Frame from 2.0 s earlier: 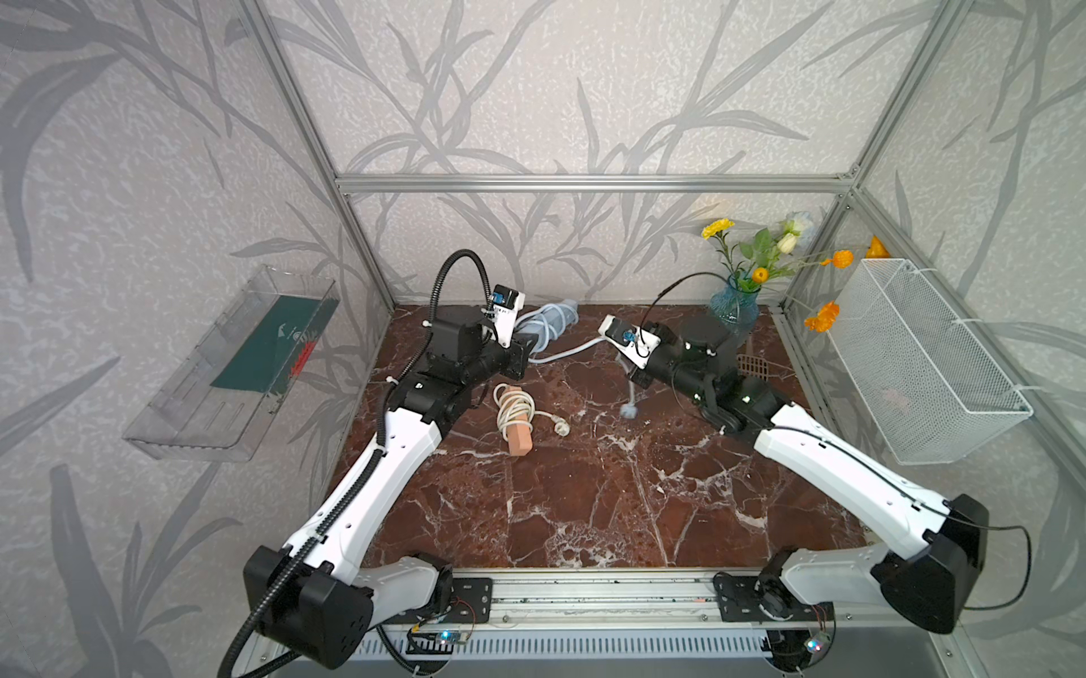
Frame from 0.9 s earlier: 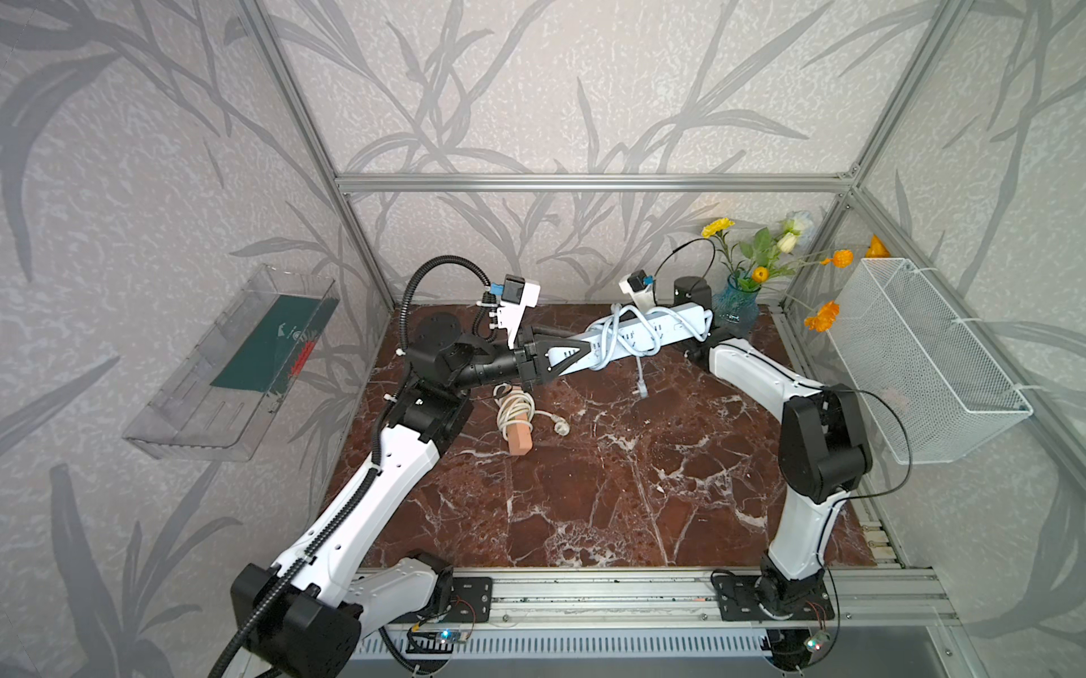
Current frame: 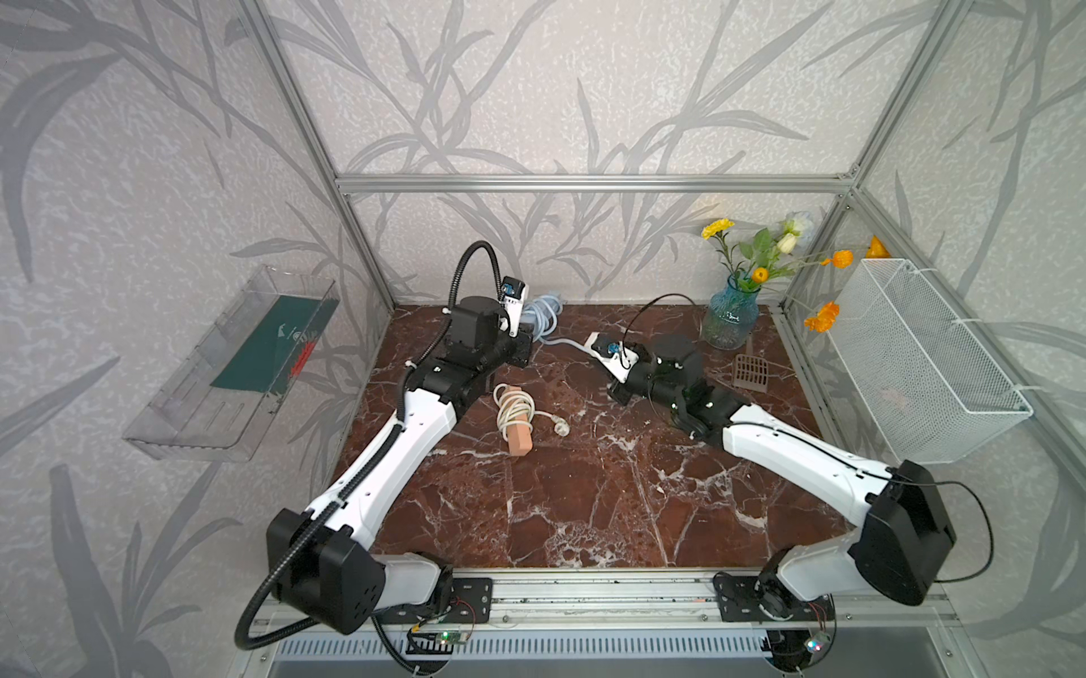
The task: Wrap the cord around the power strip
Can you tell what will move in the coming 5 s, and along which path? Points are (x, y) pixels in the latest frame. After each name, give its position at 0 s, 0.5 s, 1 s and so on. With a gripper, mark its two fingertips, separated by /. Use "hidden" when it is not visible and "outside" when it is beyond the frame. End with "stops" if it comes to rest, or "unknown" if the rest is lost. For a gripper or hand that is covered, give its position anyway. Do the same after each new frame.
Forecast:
light blue power strip with cord: (538, 317) (583, 350) (628, 354) (621, 327) (590, 303) (578, 310) (588, 307) (600, 302) (581, 299) (563, 321) (588, 363)
robot's left gripper: (518, 322)/(529, 326) (565, 365)/(573, 370) (587, 355)/(590, 360) (590, 337)/(592, 341) (552, 309)/(558, 310) (541, 309)/(546, 308) (547, 314)/(550, 312) (563, 314)/(565, 311) (539, 300)/(541, 297) (522, 324)/(530, 322) (556, 369)/(561, 367)
robot's right gripper: (589, 358)/(591, 356) (583, 268)/(585, 265) (596, 297)/(601, 286) (599, 334)/(606, 327) (589, 381)/(599, 372) (589, 384)/(599, 373) (589, 358)/(599, 351) (565, 350)/(573, 344) (595, 378)/(605, 371) (597, 370)/(603, 351) (606, 259)/(614, 242)

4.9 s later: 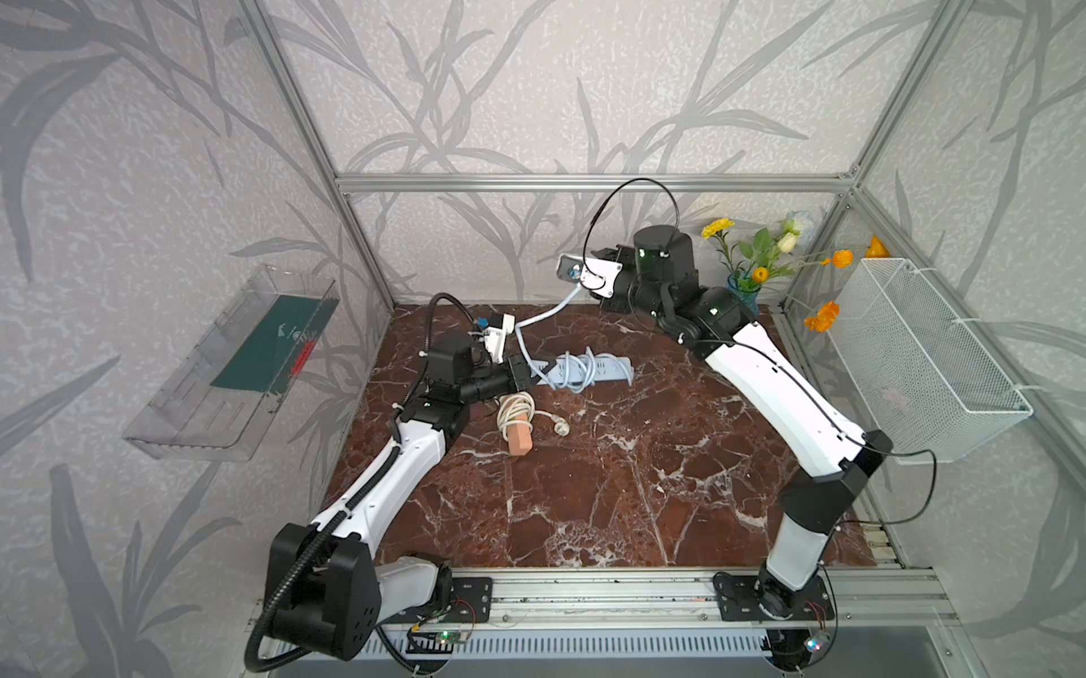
light blue power strip with cord: (580, 370) (608, 346) (575, 295) (583, 342) (602, 370) (625, 358) (627, 360) (620, 379) (621, 392) (636, 412) (639, 420)
robot's left gripper: (548, 363)/(554, 361) (565, 342)/(566, 340) (536, 301)/(537, 296) (537, 339)/(545, 338) (573, 371)/(579, 369) (592, 342)/(592, 338) (590, 337)/(591, 333) (584, 344)/(586, 340) (589, 345)/(591, 341) (619, 367)/(622, 362) (630, 379)/(633, 373)
robot's right gripper: (590, 272)/(596, 253) (624, 298)/(632, 287) (600, 381)/(610, 375) (582, 392)/(588, 376) (595, 325)/(601, 310) (607, 329)/(612, 315) (607, 359)/(613, 351) (601, 382)/(611, 382) (608, 385)/(617, 385) (641, 421)/(653, 421) (657, 437)/(671, 435)

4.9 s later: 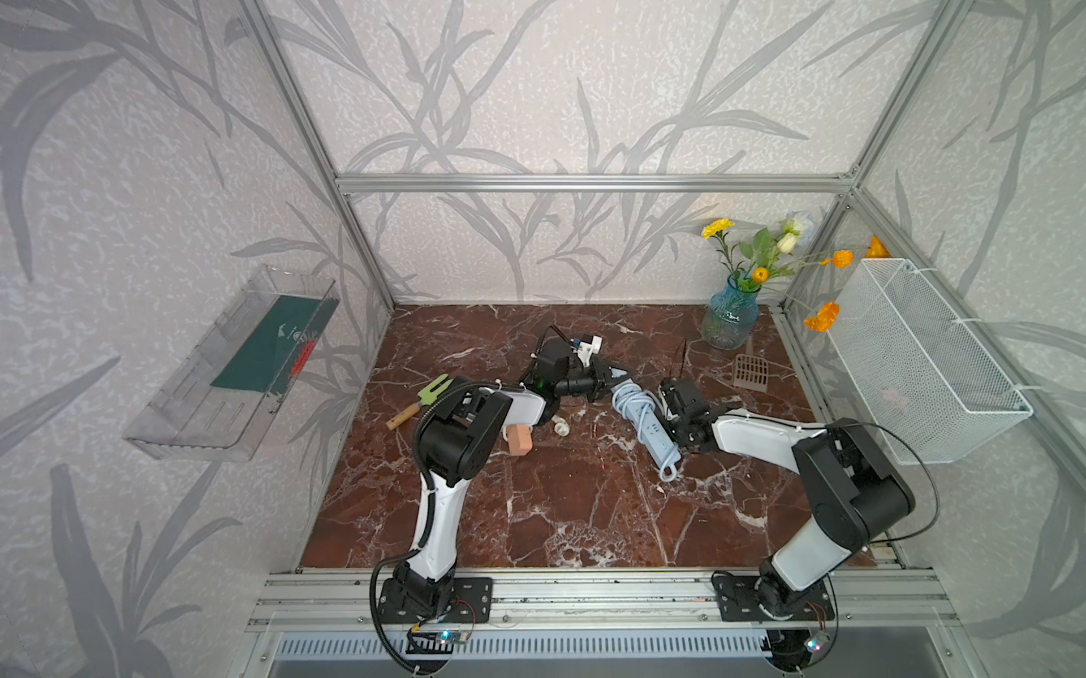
light blue power strip with cord: (643, 420) (623, 420) (613, 421) stops
robot's left gripper: (628, 378)/(632, 372) (630, 380)/(633, 373) (601, 382)/(604, 377) (615, 385)/(620, 380) (591, 385)/(616, 380) (574, 368)/(607, 367) (503, 352)/(547, 359) (412, 402)/(456, 393) stops
robot's right gripper: (655, 435)/(668, 433) (659, 440)/(683, 434) (655, 445)/(687, 435) (649, 438)/(681, 430) (646, 426)/(678, 420) (644, 423)/(676, 417) (691, 403)/(735, 398) (703, 389)/(747, 385) (693, 409)/(735, 403) (693, 401)/(735, 394) (693, 401)/(735, 394)

